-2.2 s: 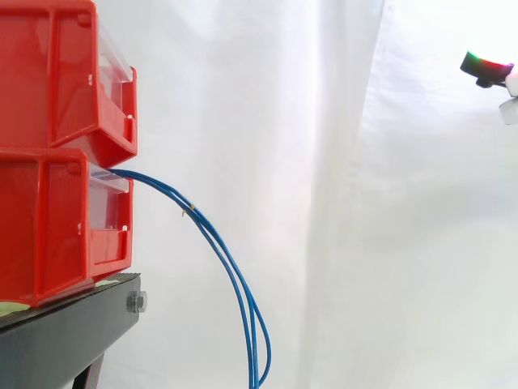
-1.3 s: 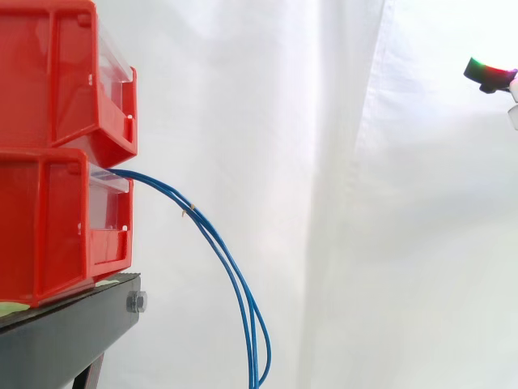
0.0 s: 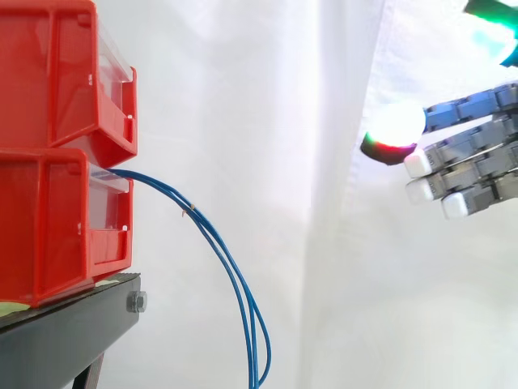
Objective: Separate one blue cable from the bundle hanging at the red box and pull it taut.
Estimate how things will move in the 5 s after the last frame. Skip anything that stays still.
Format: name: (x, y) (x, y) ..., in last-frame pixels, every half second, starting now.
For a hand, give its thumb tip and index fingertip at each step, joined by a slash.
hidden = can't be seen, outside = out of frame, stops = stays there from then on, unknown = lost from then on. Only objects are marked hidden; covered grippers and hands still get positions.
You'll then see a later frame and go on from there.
blue cable: (224, 246) (224, 246) (224, 246) (224, 246) (223, 246) (223, 246) (225, 246) (232, 242) (245, 235) (260, 229) (272, 219)
blue cable: (222, 247) (222, 247) (222, 247) (222, 247) (221, 248) (222, 248) (224, 248) (233, 245) (247, 242) (262, 237) (277, 227)
blue cable: (216, 250) (216, 250) (216, 250) (216, 250) (215, 251) (214, 251) (214, 251) (219, 250) (235, 244) (257, 235) (270, 222)
five-fingered robot hand: (484, 41)/(390, 126) (423, 76)/(340, 156) (377, 125)/(293, 205) (334, 178)/(247, 259) (304, 204)/(208, 291) (284, 210)/(184, 299) (272, 207)/(174, 289) (270, 215)/(184, 274) (275, 207)/(200, 255) (284, 189)/(224, 245) (283, 178)/(240, 232)

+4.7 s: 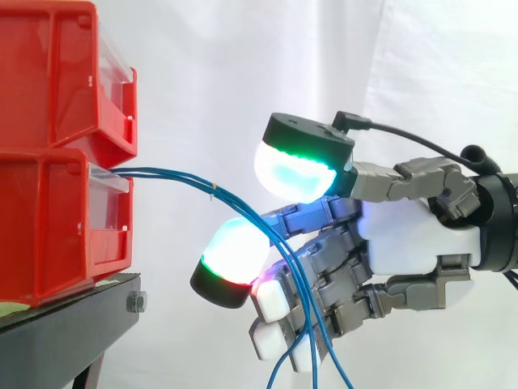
blue cable: (267, 227) (275, 214) (278, 214) (285, 225) (282, 220) (282, 217) (283, 216) (280, 213) (282, 209) (283, 212) (287, 207)
blue cable: (269, 233) (282, 223) (285, 222) (298, 238) (287, 227) (284, 223) (285, 222) (280, 220) (286, 224) (284, 228) (249, 239)
blue cable: (265, 231) (274, 215) (277, 215) (282, 224) (279, 218) (279, 216) (280, 216) (277, 213) (279, 209) (279, 213) (282, 215)
five-fingered robot hand: (287, 183)/(236, 243) (280, 174)/(243, 224) (276, 167)/(244, 222) (282, 198)/(246, 227) (290, 198)/(249, 225) (288, 195)/(251, 223) (284, 193)/(253, 222) (288, 195)/(251, 220) (288, 177)/(253, 217) (280, 188)/(251, 217) (282, 178)/(253, 214)

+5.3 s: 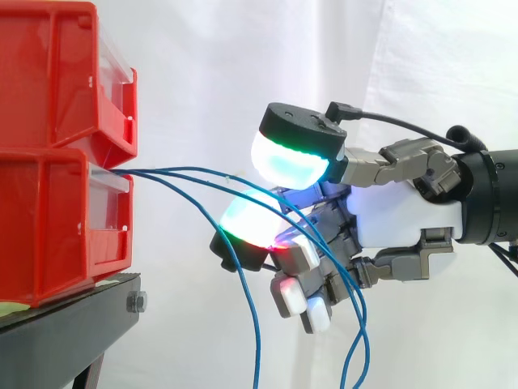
blue cable: (290, 205) (292, 203) (294, 204) (295, 204) (298, 197) (295, 185) (298, 185) (302, 185) (301, 186) (313, 197) (322, 202)
blue cable: (283, 216) (259, 228) (233, 244) (217, 253) stops
five-fingered robot hand: (282, 172)/(254, 211) (280, 175)/(253, 207) (275, 175)/(252, 205) (275, 172)/(250, 203) (277, 156)/(245, 195) (273, 151)/(243, 182) (273, 144)/(245, 183) (273, 145)/(250, 182) (274, 157)/(254, 180) (280, 169)/(260, 193) (285, 178)/(265, 203)

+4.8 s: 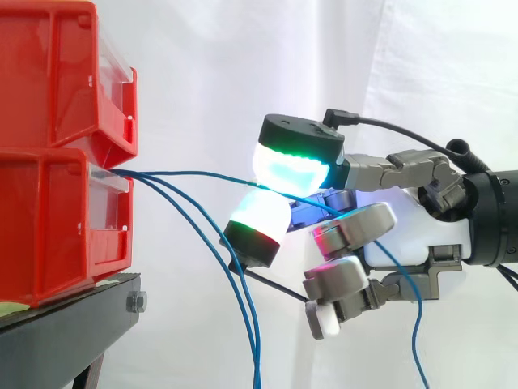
blue cable: (324, 207) (320, 195) (338, 175) (335, 164) (333, 158) stops
five-fingered robot hand: (285, 180)/(265, 205) (286, 174)/(265, 200) (321, 159)/(299, 186) (317, 148)/(296, 174) (316, 142)/(294, 168) stops

